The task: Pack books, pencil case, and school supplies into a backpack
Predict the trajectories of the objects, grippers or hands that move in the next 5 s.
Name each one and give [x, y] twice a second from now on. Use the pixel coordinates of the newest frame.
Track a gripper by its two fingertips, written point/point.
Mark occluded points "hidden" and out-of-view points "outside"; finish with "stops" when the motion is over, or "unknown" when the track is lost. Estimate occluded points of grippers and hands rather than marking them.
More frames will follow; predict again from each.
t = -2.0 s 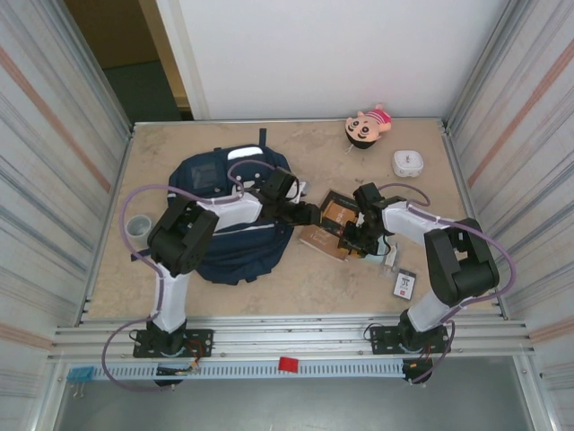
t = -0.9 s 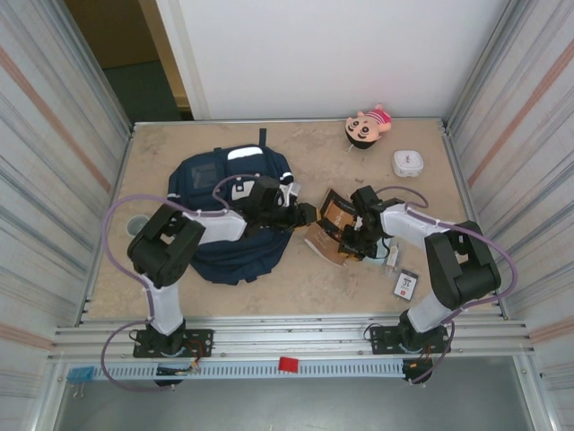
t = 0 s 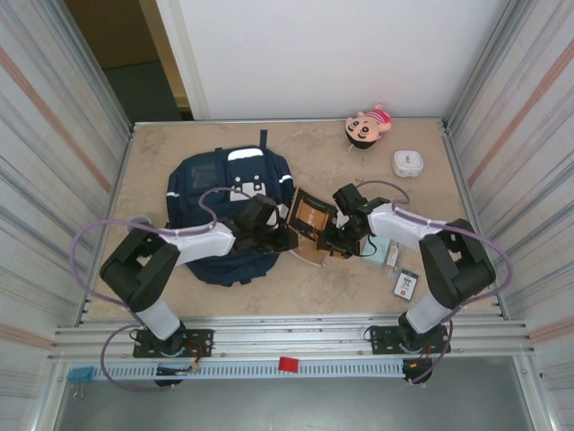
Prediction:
black and orange book: [310, 226] [307, 177] [315, 156] [325, 153] [327, 154] [317, 187] [307, 220] [300, 231] [300, 208] [306, 194] [319, 194]
robot's left gripper: [296, 243]/[300, 242] [293, 199]/[296, 200] [301, 190]/[303, 192] [307, 185]/[309, 188] [307, 185]/[308, 187] [262, 189]/[281, 215] [264, 219]/[272, 250] [266, 225]/[267, 230] [267, 198]/[268, 202] [270, 192]/[273, 205] [231, 210]/[248, 237]
robot's right gripper: [320, 249]/[331, 253] [343, 193]/[365, 198] [330, 183]/[342, 181] [324, 182]/[328, 180] [335, 179]/[336, 178] [335, 214]/[338, 211] [326, 252]/[326, 247] [331, 224]/[339, 204] [330, 215]/[336, 199] [327, 197]/[328, 195] [365, 190]/[367, 191]

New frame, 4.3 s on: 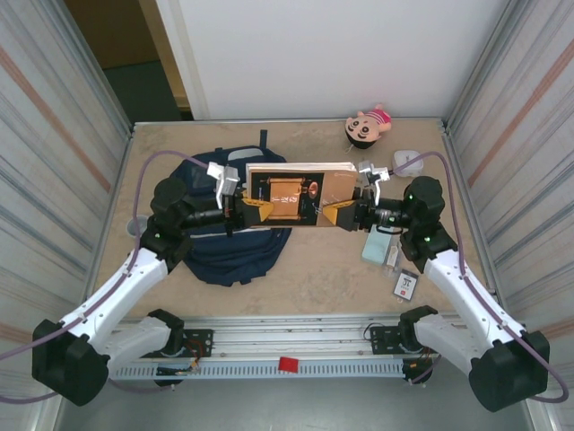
navy blue backpack: [231, 215] [231, 215] [231, 215] [231, 215] [227, 207] [246, 217] [252, 215] [252, 212] [252, 208] stops
black and orange book: [300, 195] [314, 194] [327, 193] [341, 192] [342, 193] [365, 198] [369, 198] [332, 199] [296, 200] hidden hidden
robot's left gripper: [271, 199]/[272, 203] [240, 192]/[257, 214] [231, 218]/[244, 247] [232, 218]/[244, 246] [234, 229]/[234, 229] [258, 206]/[259, 206] [256, 189]/[257, 189] [256, 176]/[257, 176] [262, 170]/[263, 170] [264, 170]/[265, 170] [254, 162]/[255, 162]
robot's right gripper: [324, 206]/[325, 198] [366, 179]/[368, 180] [354, 198]/[357, 199] [351, 201]/[354, 201] [352, 201]/[355, 201] [371, 201]/[374, 203] [377, 202]/[379, 205] [333, 224]/[335, 226] [292, 215]/[295, 217] [272, 201]/[274, 204] [280, 204]/[282, 206]

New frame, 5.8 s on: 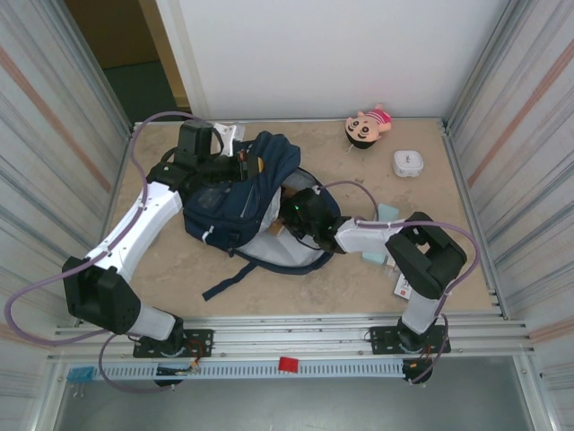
navy blue backpack: [256, 204] [257, 208] [259, 213] [259, 214] [259, 214] [258, 206] [256, 196] [255, 187] [255, 186] [247, 190] [249, 193]
robot's left gripper: [260, 162]/[261, 162] [258, 166]/[259, 166] [294, 217]/[294, 218] [270, 193]/[291, 201] [215, 218]/[236, 214] [213, 230]/[231, 224] [216, 229]/[231, 228] [226, 232]/[236, 234] [247, 228]/[247, 228] [279, 229]/[279, 230] [259, 216]/[272, 242]
robot's right gripper: [274, 204]/[284, 216] [300, 199]/[320, 217] [322, 206]/[348, 211] [302, 238]/[327, 217] [293, 275]/[296, 245] [298, 246]/[298, 245] [307, 200]/[307, 199] [306, 198]/[306, 197] [305, 196]/[305, 195] [301, 205]/[301, 204] [299, 211]/[300, 210]

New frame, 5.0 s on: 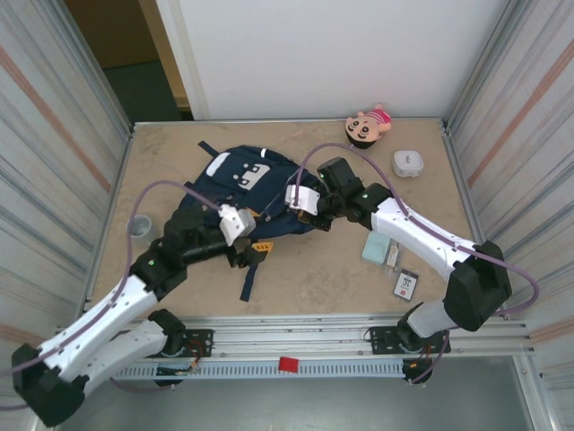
navy blue backpack: [249, 193] [252, 198] [262, 205] [267, 210] [265, 210] [265, 210] [265, 210] [262, 211] [260, 213] stops
robot's left gripper: [259, 216]/[272, 241] [240, 219]/[252, 245] [261, 232]/[262, 233] [269, 246]/[270, 250] [266, 242]/[267, 245] [265, 242]/[266, 245] [265, 241]/[265, 244] [261, 239]/[262, 242] [240, 227]/[253, 239] [243, 252]/[257, 240] [271, 262]/[280, 243]
robot's right gripper: [299, 211]/[300, 210] [300, 217]/[300, 216] [310, 218]/[310, 217] [317, 244]/[328, 236] [282, 228]/[298, 228] [278, 239]/[290, 240] [292, 233]/[293, 233] [340, 227]/[340, 228] [323, 231]/[324, 231] [321, 233]/[321, 233] [318, 235]/[319, 235]

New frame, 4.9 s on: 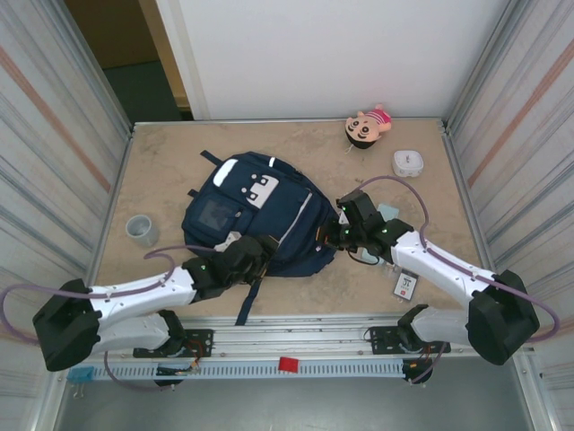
navy blue backpack: [257, 215] [256, 215] [255, 216] [251, 212] [247, 206] [247, 207] [246, 207] [245, 209] stops
robot's left gripper: [267, 261]/[276, 243] [268, 266]/[276, 244] [269, 277]/[278, 258] [262, 268]/[263, 265] [224, 246]/[227, 232] [251, 272]/[258, 251] [253, 260]/[253, 259] [235, 262]/[235, 259] [208, 257]/[216, 243] [231, 232]/[249, 240] [274, 234]/[282, 249]
robot's right gripper: [319, 235]/[320, 235] [315, 237]/[316, 237] [313, 237]/[314, 237] [305, 242]/[306, 242] [287, 241]/[287, 242] [283, 243]/[283, 244] [286, 243]/[286, 244] [303, 230]/[303, 230] [297, 224]/[298, 224] [293, 221]/[293, 221] [291, 223]/[291, 223]

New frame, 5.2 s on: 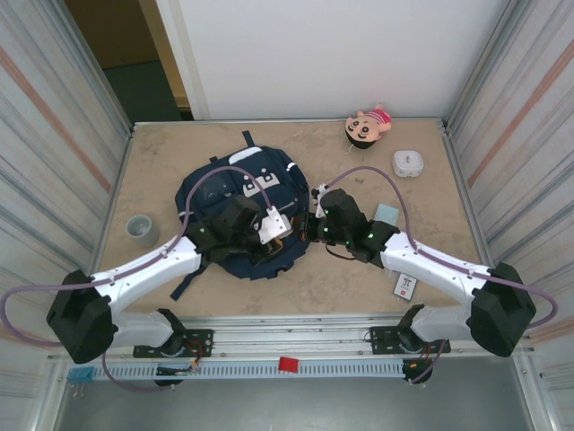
navy blue backpack: [243, 212] [251, 220] [254, 226] [255, 231] [256, 235] [256, 235] [256, 235] [256, 234] [256, 233] [252, 234] [250, 241]
robot's left gripper: [280, 239]/[281, 241] [268, 242]/[268, 243] [265, 240]/[265, 241] [260, 213]/[273, 244] [234, 223]/[259, 238] [230, 239]/[256, 243] [263, 235]/[281, 261] [282, 234]/[294, 265] [282, 241]/[287, 252] [265, 233]/[265, 234] [256, 240]/[257, 241]
robot's right gripper: [293, 221]/[293, 221] [325, 198]/[325, 198] [326, 189]/[326, 189] [336, 176]/[346, 182] [314, 229]/[327, 235] [308, 249]/[314, 252] [310, 243]/[310, 243] [313, 240]/[313, 240] [313, 238]/[313, 239] [316, 220]/[327, 220] [303, 235]/[310, 223]

